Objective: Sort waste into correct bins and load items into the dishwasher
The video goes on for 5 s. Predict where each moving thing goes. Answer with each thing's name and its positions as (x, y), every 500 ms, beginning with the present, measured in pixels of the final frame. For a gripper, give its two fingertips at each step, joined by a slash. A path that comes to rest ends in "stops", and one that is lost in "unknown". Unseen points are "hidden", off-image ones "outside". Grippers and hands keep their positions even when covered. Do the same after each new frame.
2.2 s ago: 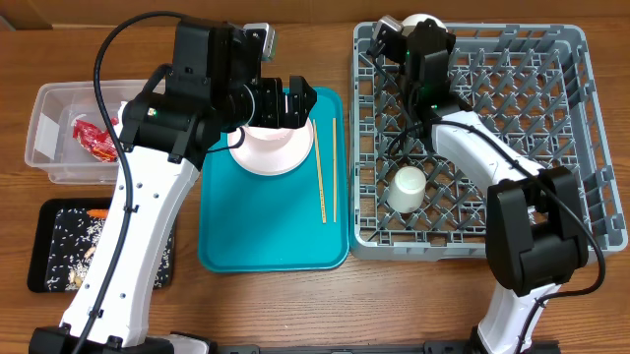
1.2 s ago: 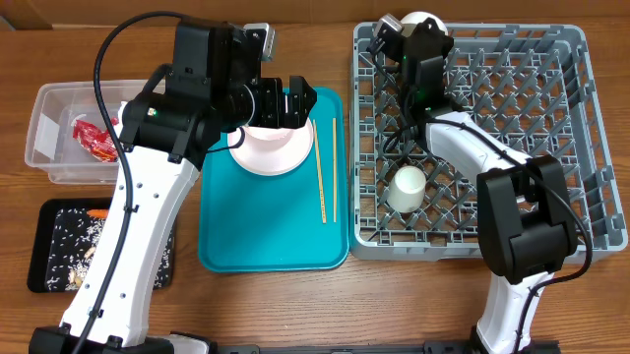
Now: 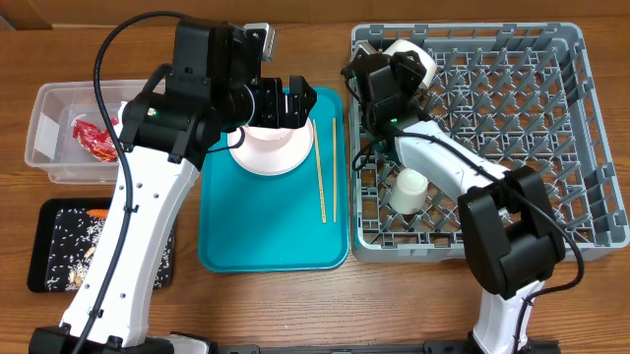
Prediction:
white bowl: (409, 65) hidden (393, 84) (393, 84) (393, 83) (393, 83) (393, 88) stops
left gripper: (315, 96)/(311, 102) (315, 96)/(311, 102) (315, 96)/(311, 102) (315, 96)/(311, 102) (315, 96)/(311, 102) (315, 96)/(311, 102) (315, 96)/(311, 102) (315, 96)/(311, 102) (311, 97)/(306, 103) (292, 101)/(282, 106) (272, 104)/(258, 109)
right gripper: (414, 60)/(409, 66) (424, 63)/(408, 76) (394, 81)/(404, 89) (397, 78)/(406, 86) (392, 86)/(400, 93) (392, 80)/(400, 87) (396, 84)/(403, 91) (405, 85)/(414, 92) (398, 106)/(411, 111) (399, 115)/(411, 119) (401, 124)/(412, 126)

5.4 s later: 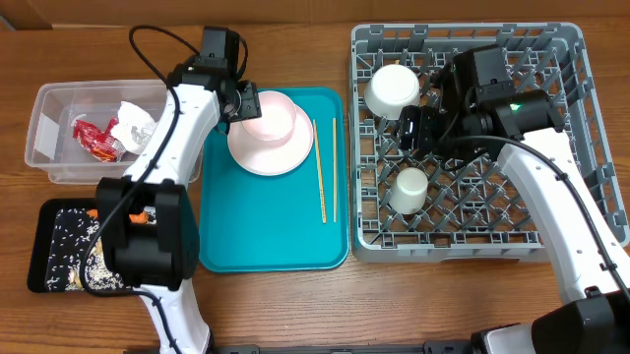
pink bowl: (269, 117) (269, 117) (269, 117) (276, 117) (291, 116) (311, 119) (334, 125) (341, 126) stops
left gripper: (257, 107)/(239, 112) (258, 113)/(240, 117) (256, 116)/(243, 119) (257, 114)/(253, 116) (271, 108)/(266, 110) (291, 109)/(286, 112) (314, 116)/(309, 118) (321, 118)/(316, 120) (324, 120)/(319, 122) stops
right gripper: (402, 131)/(412, 133) (402, 131)/(412, 133) (402, 131)/(412, 133) (398, 129)/(410, 130) (389, 123)/(406, 124) (377, 125)/(396, 124) (365, 131)/(383, 128) (361, 128)/(379, 126) (359, 123)/(376, 123) (361, 122)/(377, 123) (364, 124)/(378, 124)

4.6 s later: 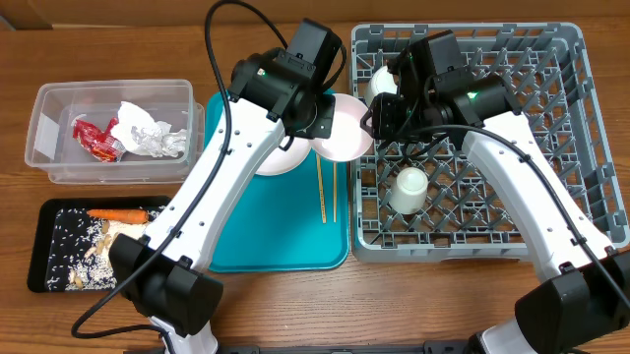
pink bowl: (342, 128) (344, 129) (345, 129) (348, 129) (348, 128) (401, 79) (506, 26) (514, 35) (523, 45) (522, 52) (518, 59)
left gripper: (324, 121)/(319, 123) (326, 122)/(321, 124) (327, 122)/(322, 124) (331, 121)/(320, 124) (334, 114)/(315, 118) (316, 62)/(295, 65) stops
right gripper: (361, 122)/(377, 123) (365, 125)/(378, 125) (369, 128)/(378, 126) (374, 127)/(378, 126) (374, 127)/(378, 126) (428, 86)/(432, 87) (507, 45)/(512, 46) (517, 45)/(517, 48) (527, 45)/(523, 50) (524, 48)/(519, 53) (519, 52)/(514, 57)

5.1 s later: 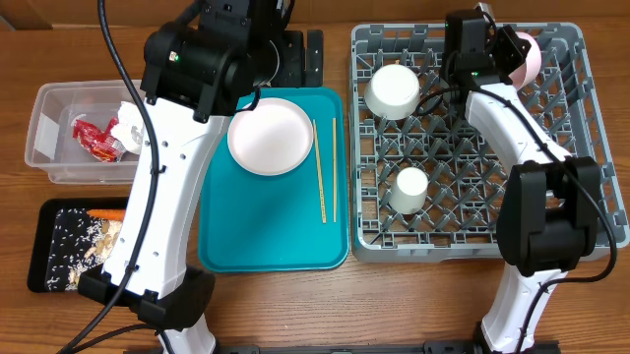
right gripper: (518, 53)/(513, 58) (515, 55)/(510, 60) (505, 42)/(490, 64) (517, 52)/(512, 68) (532, 64)/(537, 72) (543, 73)/(556, 75) (536, 68)/(547, 75) (532, 66)/(542, 76) (532, 70)/(542, 76) (532, 74)/(542, 77) (533, 77)/(539, 77)

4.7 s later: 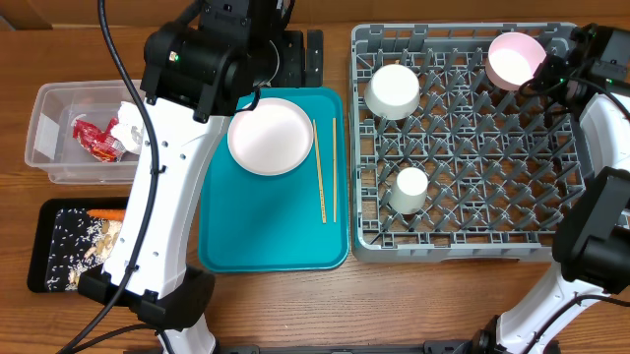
pink bowl: (516, 61) (516, 61) (521, 56) (522, 54) (522, 56) (513, 72) (505, 82) (488, 98) (475, 108) (470, 110) (470, 111)
right gripper: (532, 76)/(541, 77) (534, 77)/(538, 77) (538, 73)/(543, 73) (533, 59)/(532, 61) (525, 49)/(520, 54) (506, 57)/(501, 62) (492, 60)/(487, 68) (477, 52)/(468, 73) (466, 58)/(452, 80) (424, 78)/(424, 89) (355, 102)/(372, 106)

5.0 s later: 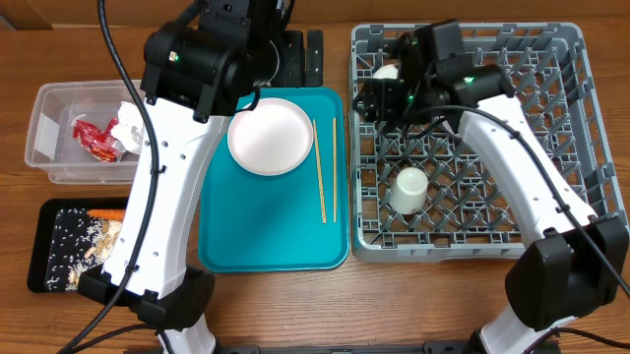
left gripper: (316, 62)/(295, 65) (316, 62)/(295, 65) (252, 56)/(233, 60) (200, 53)/(183, 59) (182, 53)/(165, 60) stops
right gripper: (355, 102)/(372, 106) (314, 110)/(330, 114) (299, 116)/(312, 121) (289, 127)/(305, 130) (290, 135)/(307, 136) (290, 138)/(306, 139) (292, 138)/(305, 139) stops

